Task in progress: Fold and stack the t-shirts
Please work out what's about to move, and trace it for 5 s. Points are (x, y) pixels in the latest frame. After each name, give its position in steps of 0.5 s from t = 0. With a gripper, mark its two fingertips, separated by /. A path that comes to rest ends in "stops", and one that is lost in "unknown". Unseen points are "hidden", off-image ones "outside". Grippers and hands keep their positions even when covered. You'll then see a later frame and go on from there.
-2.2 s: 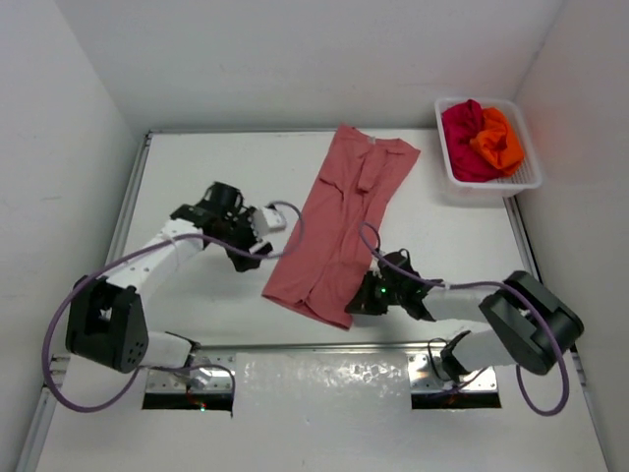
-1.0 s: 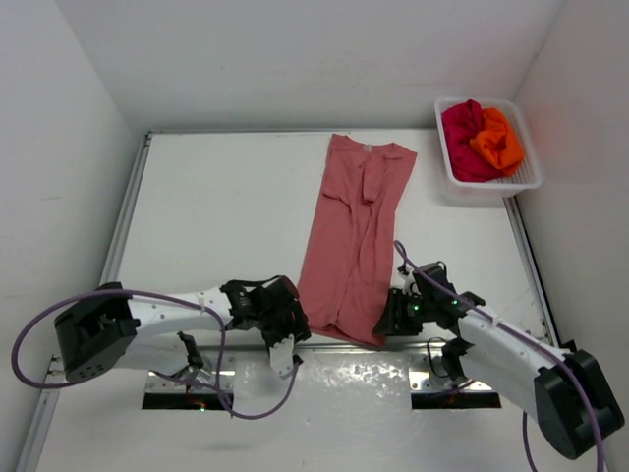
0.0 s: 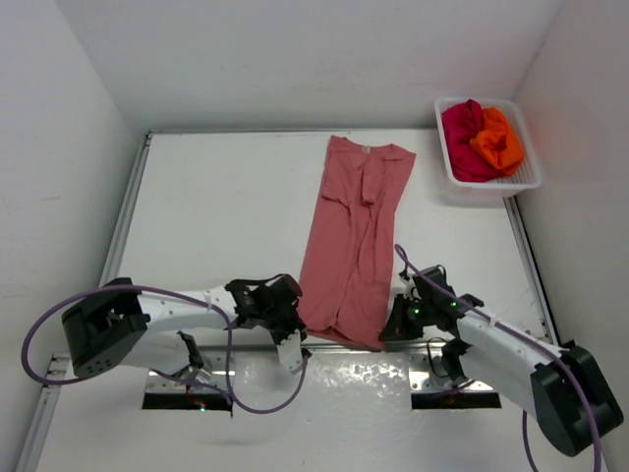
dusty pink t-shirt: (354, 241) (358, 237) (361, 228) (360, 220) stops
robot's left gripper: (301, 325)/(301, 325) (318, 339)/(318, 339) (327, 281)/(327, 281) (332, 226)/(332, 226) (325, 222)/(325, 222) (318, 218)/(322, 229) (312, 219)/(316, 232) (307, 194)/(318, 221) (315, 251)/(304, 280) (316, 261)/(304, 282) (318, 272)/(318, 273)
robot's right gripper: (380, 338)/(380, 338) (403, 346)/(403, 346) (403, 287)/(403, 287) (403, 230)/(403, 230) (401, 221)/(401, 221) (394, 230)/(401, 232) (397, 232)/(397, 232) (392, 219)/(408, 222) (395, 257)/(410, 263) (389, 273)/(403, 280) (387, 278)/(390, 280)

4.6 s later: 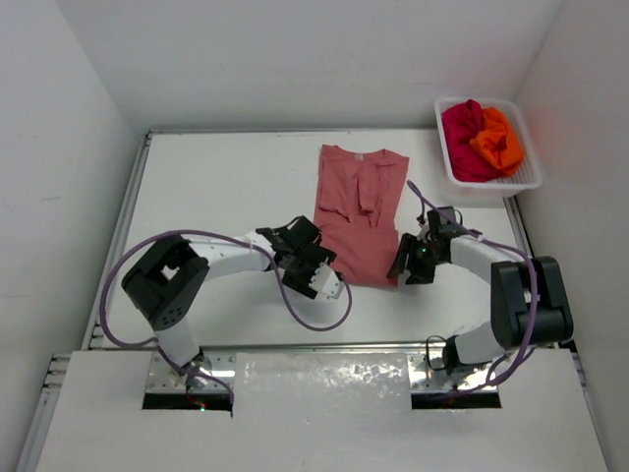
dusty pink t-shirt: (358, 216) (356, 219) (349, 225) (335, 235) (321, 245) (320, 246) (320, 246) (322, 245) (328, 240) (333, 234) (331, 230)
robot's left gripper: (317, 262)/(305, 282) (318, 272)/(318, 272) (310, 285)/(310, 285) (306, 288)/(306, 288) (283, 223)/(283, 223) (286, 223)/(286, 223) (284, 229)/(284, 229) (284, 228)/(284, 228) (303, 189)/(303, 189) (310, 191)/(310, 191) (300, 177)/(310, 185)
robot's right gripper: (388, 274)/(403, 281) (387, 279)/(387, 279) (392, 285)/(392, 285) (397, 275)/(397, 275) (382, 219)/(382, 219) (345, 225)/(356, 227) (337, 239)/(348, 240) (357, 235)/(357, 235) (380, 218)/(380, 218) (384, 216)/(384, 216) (387, 207)/(399, 213)

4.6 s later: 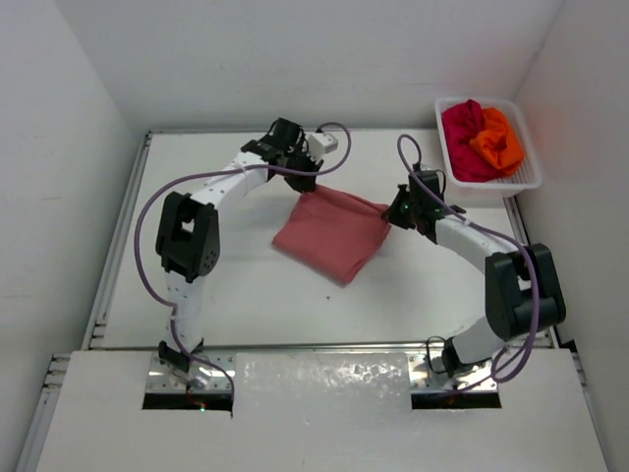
dusty pink t-shirt: (332, 233) (331, 230) (330, 226) (328, 222) (322, 216) (322, 216) (321, 216) (292, 202) (236, 179) (181, 160) (178, 156)
robot's left gripper: (311, 187)/(311, 188) (296, 173)/(307, 181) (291, 187)/(312, 201) (292, 227)/(297, 230) (262, 189)/(283, 193) (273, 207)/(293, 210) (291, 211)/(291, 211) (262, 201)/(263, 201) (203, 173)/(203, 173) (154, 157)/(155, 157) (134, 147)/(153, 148)
robot's right gripper: (385, 214)/(385, 214) (389, 200)/(402, 205) (380, 219)/(394, 225) (367, 221)/(368, 221) (358, 202)/(374, 207) (372, 189)/(391, 193) (394, 194)/(415, 199) (411, 213)/(431, 219) (415, 214)/(436, 218) (415, 216)/(437, 220) (417, 196)/(443, 200)

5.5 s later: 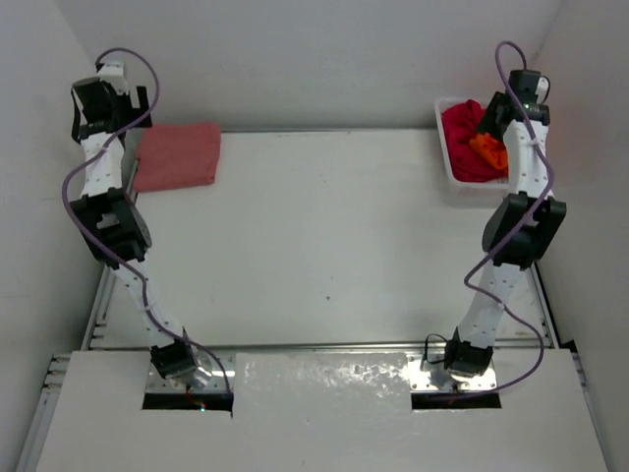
orange t-shirt: (498, 142) (497, 140) (496, 139) (502, 115) (440, 127) (325, 229) (322, 233) (322, 233) (307, 236) (298, 252) (294, 261)
robot's left gripper: (115, 112)/(149, 114) (215, 153)/(240, 167) (204, 145)/(230, 161) (201, 146)/(226, 162) (203, 137)/(231, 154) (204, 140)/(232, 156) (183, 201)/(206, 202) (186, 208)/(209, 210) (177, 198)/(202, 200) (163, 161)/(190, 165) (172, 200)/(197, 205)
robot's right gripper: (489, 129)/(512, 142) (503, 143)/(522, 153) (505, 146)/(505, 146) (530, 88)/(530, 88) (486, 10)/(486, 10) (374, 188)/(401, 199) (300, 242)/(315, 231) (293, 297)/(304, 276) (243, 256)/(243, 256) (340, 233)/(340, 232) (354, 234)/(356, 234)

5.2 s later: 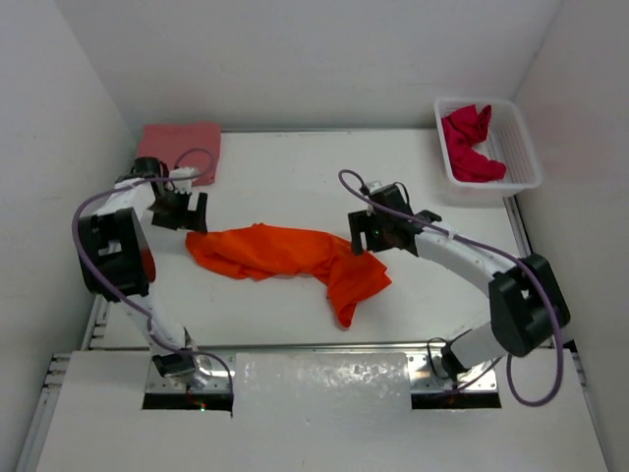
orange t-shirt: (294, 261) (295, 261) (279, 179) (299, 138) (310, 259) (295, 274) (277, 260) (268, 246) (268, 248) (314, 238) (332, 231)
robot's left gripper: (180, 228)/(205, 234) (207, 244)/(212, 244) (199, 127)/(199, 127) (209, 132)/(209, 132) (258, 270)/(255, 299) (223, 228)/(241, 246) (232, 267)/(239, 295) (246, 182)/(266, 201) (234, 180)/(257, 193) (228, 201)/(251, 215) (217, 191)/(235, 198)
robot's right gripper: (352, 245)/(376, 243) (364, 265)/(375, 266) (367, 161)/(367, 161) (404, 168)/(406, 168) (403, 253)/(420, 254) (397, 265)/(414, 269) (311, 177)/(331, 179) (345, 174)/(365, 171) (320, 284)/(332, 276) (386, 242)/(387, 242) (388, 194)/(416, 194)

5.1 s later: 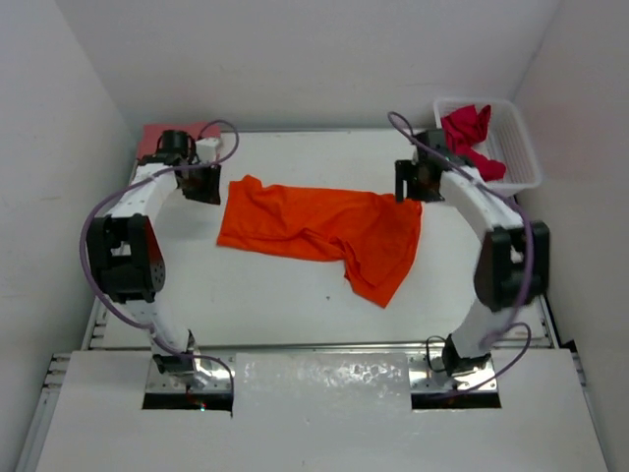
orange t-shirt: (331, 230) (331, 230) (328, 228) (324, 245) (310, 248) (319, 228) (334, 256) (334, 256) (334, 256) (306, 202) (289, 122)
robot's left gripper: (214, 202)/(221, 204) (210, 243)/(229, 247) (222, 241)/(230, 243) (222, 243)/(222, 243) (210, 214)/(210, 214) (232, 194)/(232, 194) (235, 248)/(235, 248) (236, 253)/(236, 253) (234, 252)/(234, 252) (230, 117)/(230, 117) (213, 58)/(213, 58)
robot's right gripper: (401, 198)/(422, 200) (388, 294)/(408, 299) (373, 278)/(386, 283) (389, 286)/(389, 286) (396, 263)/(396, 263) (392, 220)/(392, 220) (395, 293)/(416, 298) (396, 318)/(416, 324) (392, 322)/(392, 322) (390, 151)/(390, 151) (461, 42)/(461, 42)

